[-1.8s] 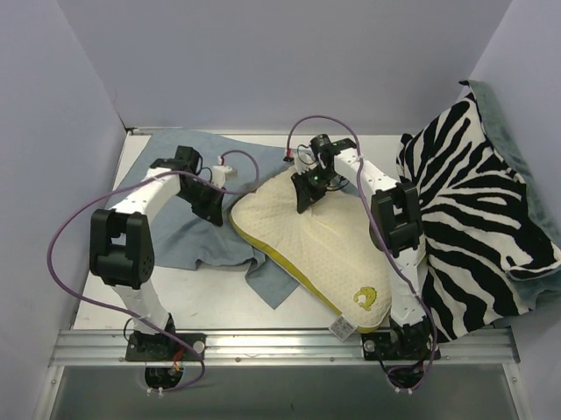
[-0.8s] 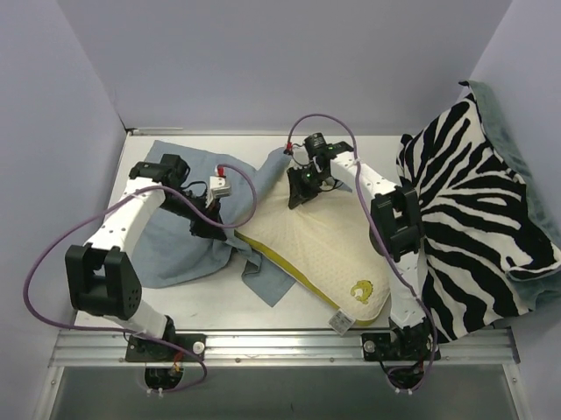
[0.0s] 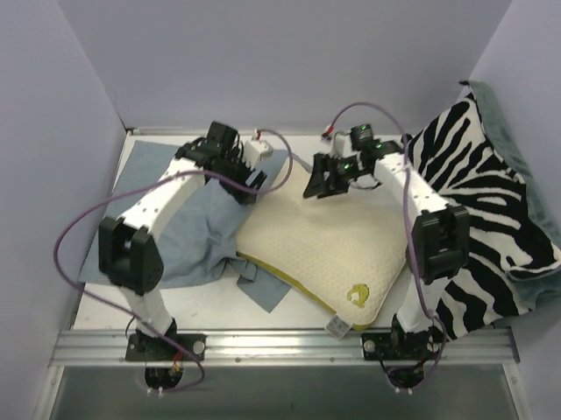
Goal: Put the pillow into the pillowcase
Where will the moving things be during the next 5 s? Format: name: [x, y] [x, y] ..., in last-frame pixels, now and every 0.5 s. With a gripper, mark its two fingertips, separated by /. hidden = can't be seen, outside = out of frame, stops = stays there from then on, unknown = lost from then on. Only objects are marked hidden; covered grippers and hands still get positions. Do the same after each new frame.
cream pillow with yellow trim: [319, 244] [316, 244] [311, 244] [303, 244] [300, 246] [290, 256] [274, 270] [275, 266] [260, 238] [262, 225] [266, 226]
blue-grey pillowcase: [197, 220] [197, 220] [201, 220] [203, 220] [194, 223] [183, 224] [173, 226] [173, 226] [193, 191] [208, 173] [218, 179]
robot's left gripper: [240, 185]/[255, 201] [268, 156]/[282, 165] [298, 168]/[298, 168] [280, 171]/[289, 179] [316, 192]/[315, 215] [298, 223]/[291, 240] [293, 227]/[284, 247] [290, 232]/[288, 237] [268, 200]/[268, 200] [270, 185]/[270, 185] [255, 158]/[270, 172]
robot's right gripper: [304, 196]/[317, 196] [331, 191]/[347, 196] [317, 196]/[319, 196] [316, 177]/[329, 185] [320, 167]/[338, 170] [307, 184]/[327, 183] [298, 205]/[308, 203] [308, 218]/[309, 218] [332, 216]/[333, 216] [338, 208]/[339, 209] [344, 189]/[366, 189]

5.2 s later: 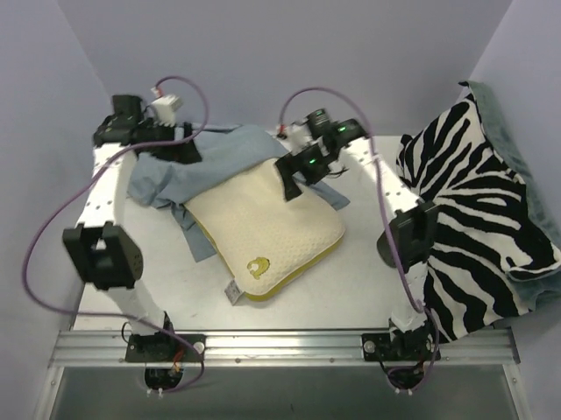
cream pillow with yellow trim: [264, 225] [264, 225] [262, 222] [277, 221] [283, 222] [289, 222] [298, 240] [301, 244] [299, 246] [295, 253] [298, 257]
blue-grey pillowcase: [224, 181] [215, 180] [213, 179] [214, 179] [216, 181] [218, 187] [229, 203] [232, 208] [233, 209] [236, 217] [236, 218]
robot's left gripper: [183, 153]/[204, 158] [146, 212]/[170, 226] [171, 241]/[181, 266] [211, 235]/[211, 261] [231, 255]/[231, 255] [266, 269]/[266, 269] [229, 188]/[236, 204] [264, 172]/[275, 185] [292, 177]/[292, 177] [292, 186]/[292, 187] [299, 178]/[295, 204]
robot's right gripper: [287, 198]/[307, 183] [232, 238]/[249, 218] [246, 237]/[247, 236] [262, 230]/[264, 229] [261, 215]/[264, 215] [253, 238]/[255, 238] [267, 238]/[275, 237] [318, 194]/[332, 197] [314, 203]/[316, 204] [310, 198]/[316, 201] [338, 176]/[359, 175]

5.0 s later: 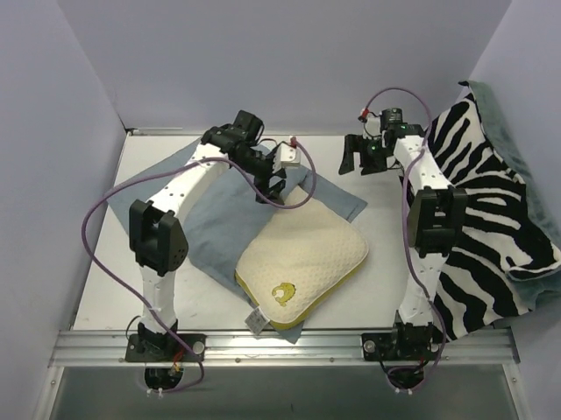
cream pillow with yellow trim: [298, 257] [298, 256] [282, 237] [262, 214] [259, 206] [258, 214] [248, 207] [231, 190] [218, 210] [216, 223] [216, 223]
blue-grey pillowcase: [237, 219] [228, 213] [233, 204] [243, 194] [250, 194] [247, 198] [239, 199] [227, 198] [201, 218] [200, 226] [200, 226]
robot's left gripper: [287, 179]/[286, 204] [330, 209]/[317, 232] [309, 217]/[309, 217] [259, 168]/[259, 168] [263, 164]/[267, 183] [237, 153]/[251, 168] [208, 211]/[217, 218] [243, 202]/[243, 202] [239, 234]/[239, 235] [253, 219]/[256, 240] [265, 214]/[269, 235]
robot's right gripper: [339, 173]/[360, 174] [331, 207]/[338, 205] [338, 227]/[339, 227] [350, 229]/[352, 228] [362, 207]/[363, 207] [342, 200]/[361, 204] [273, 226]/[293, 237] [262, 197]/[263, 199] [251, 206]/[253, 209] [298, 199]/[314, 208] [295, 229]/[304, 231]

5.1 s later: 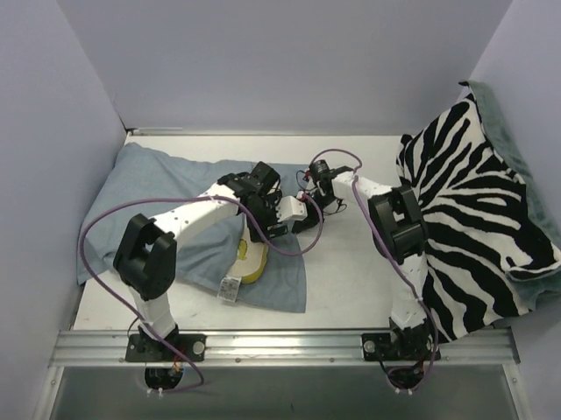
cream pillow with yellow trim: [216, 223] [228, 206] [218, 196] [203, 191] [229, 201] [249, 207] [242, 201] [229, 194] [235, 209] [244, 221] [239, 216]
blue-grey pillowcase: [200, 226] [216, 210] [215, 202] [208, 201] [218, 205] [227, 208] [228, 207] [224, 203] [223, 209] [224, 217] [224, 217]
robot's left gripper: [264, 220]/[266, 240] [247, 202]/[250, 216] [263, 197]/[267, 216] [254, 166]/[269, 184] [268, 174]/[282, 193] [305, 178]/[314, 195] [286, 173]/[290, 187] [238, 144]/[237, 162] [290, 188]/[290, 211] [277, 203]/[290, 220] [281, 216]/[281, 216]
robot's right gripper: [294, 231]/[296, 231] [348, 219]/[349, 220] [336, 211]/[349, 218] [302, 199]/[322, 211] [350, 201]/[351, 202] [346, 213]/[347, 214] [365, 211]/[366, 211] [369, 206]/[370, 207] [349, 208]/[350, 209] [344, 222]/[345, 223] [349, 233]/[351, 233]

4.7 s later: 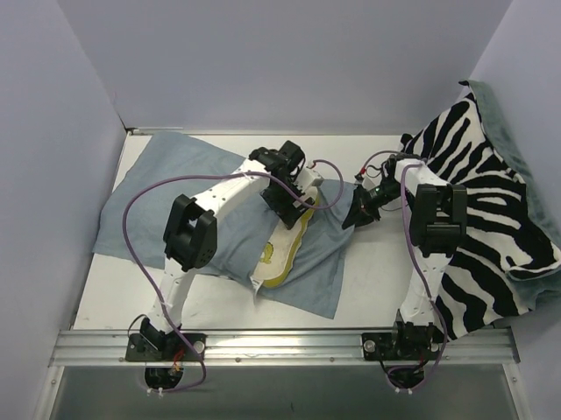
cream pillow with yellow trim: [244, 222] [237, 212] [241, 210] [240, 209] [235, 208] [232, 209] [230, 210] [228, 208] [229, 209] [233, 234] [230, 237]
blue-grey pillowcase: [224, 219] [224, 216] [228, 219] [227, 221] [225, 220] [224, 221] [223, 221] [218, 221] [220, 222] [218, 239] [215, 242]
robot's left gripper: [276, 210]/[291, 228] [270, 205]/[270, 205] [279, 202]/[279, 202] [277, 195]/[277, 195] [272, 197]/[272, 197] [265, 199]/[265, 199] [266, 198]/[266, 198] [263, 196]/[263, 196] [263, 196]/[263, 196] [266, 217]/[266, 217] [265, 232]/[265, 232]
robot's right gripper: [343, 227]/[344, 228] [357, 229]/[358, 230] [332, 187]/[337, 189] [290, 207]/[304, 216] [302, 220]/[303, 221] [335, 218]/[336, 218] [280, 213]/[294, 221] [282, 232]/[292, 237] [308, 235]/[310, 236] [319, 190]/[320, 191] [312, 197]/[320, 202]

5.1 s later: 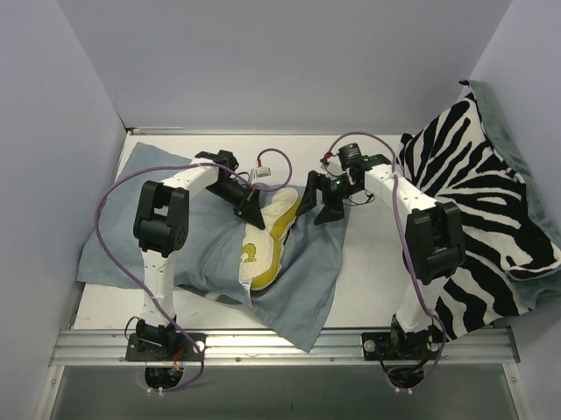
cream pillow with yellow trim: [229, 235] [228, 235] [229, 230] [238, 236] [235, 235] [242, 247] [245, 228] [250, 230] [245, 222] [239, 212] [238, 208]
blue-grey pillowcase: [215, 241] [215, 241] [215, 243] [216, 245] [216, 244] [215, 258] [225, 241] [227, 239] [224, 231] [218, 221] [217, 219]
robot's left gripper: [265, 228]/[265, 228] [266, 228]/[266, 228] [262, 222]/[263, 223] [282, 187]/[284, 196] [295, 211]/[295, 211] [286, 227]/[286, 227] [271, 179]/[279, 190] [301, 230]/[298, 257] [291, 231]/[291, 231] [287, 219]/[287, 219] [279, 210]/[279, 210]
robot's right gripper: [298, 213]/[314, 222] [289, 241]/[302, 243] [320, 209]/[321, 210] [304, 216]/[305, 216] [310, 213]/[312, 213] [302, 196]/[303, 197] [310, 202]/[311, 202] [309, 204]/[310, 204] [315, 213]/[318, 214] [306, 217]/[322, 223] [319, 220]/[320, 221]

